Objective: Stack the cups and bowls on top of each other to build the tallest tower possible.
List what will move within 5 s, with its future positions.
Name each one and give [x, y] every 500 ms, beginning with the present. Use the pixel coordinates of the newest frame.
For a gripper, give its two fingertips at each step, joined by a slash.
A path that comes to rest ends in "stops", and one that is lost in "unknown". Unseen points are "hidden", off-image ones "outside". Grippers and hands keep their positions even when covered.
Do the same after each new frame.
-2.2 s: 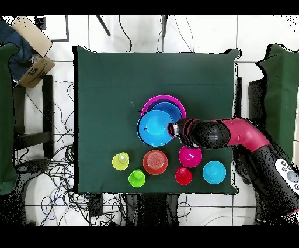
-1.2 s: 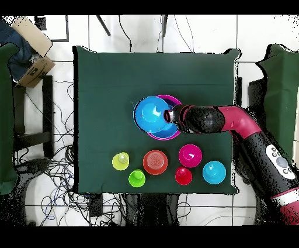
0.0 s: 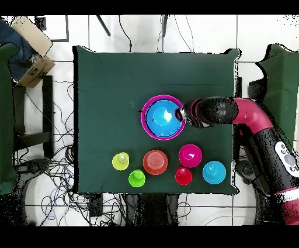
gripper: [177, 110]/[177, 110] [174, 110]/[181, 107] [174, 110]/[182, 107] [172, 110]/[180, 107] [169, 106]/[177, 102] [176, 110]/[185, 107] [186, 124]/[194, 120] [200, 138]/[209, 135] [209, 147]/[218, 144] [207, 150]/[215, 147] [204, 153]/[212, 150]

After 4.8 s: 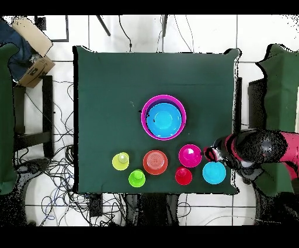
gripper: [204, 152]/[213, 149] [200, 155]/[209, 151] [190, 154]/[198, 149] [179, 153]/[187, 147] [178, 155]/[186, 149] [171, 155]/[179, 149] [159, 155]/[167, 149] [159, 154]/[167, 148] [161, 156]/[169, 151] [158, 158]/[166, 153] [158, 157]/[166, 153]

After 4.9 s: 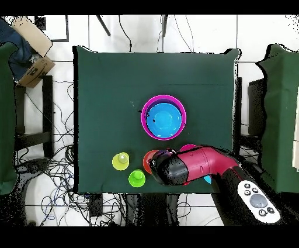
gripper: [157, 157]/[165, 153] [158, 159]/[166, 155] [156, 161]/[164, 157] [156, 161]/[164, 156] [161, 162]/[169, 158] [160, 164]/[168, 159] [158, 162]/[165, 157] [161, 160]/[169, 155] [163, 159]/[170, 154] [154, 161]/[160, 155] [152, 158]/[159, 152]

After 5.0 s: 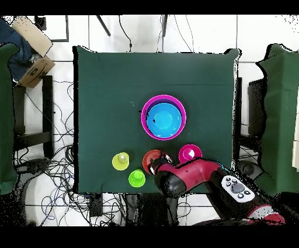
small orange-red bowl: [155, 162] [155, 154] stops
gripper: [152, 158]/[158, 153] [157, 157]/[164, 152] [158, 157]/[165, 152] [160, 155]/[167, 150] [165, 150]/[173, 146] [165, 148]/[173, 144] [163, 149]/[171, 144] [162, 150]/[169, 146] [162, 154]/[169, 150] [162, 156]/[169, 152] [161, 158]/[168, 154]

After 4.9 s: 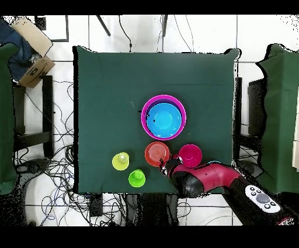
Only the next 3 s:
small orange-red bowl: [157, 154] [157, 154] [156, 154] [155, 158] [154, 160] [155, 159] [160, 155]
gripper: [161, 158]/[168, 154] [160, 158]/[167, 153] [161, 158]/[168, 153] [161, 158]/[168, 154] [164, 156]/[164, 156] [165, 156]/[165, 156] [170, 147]/[170, 147]

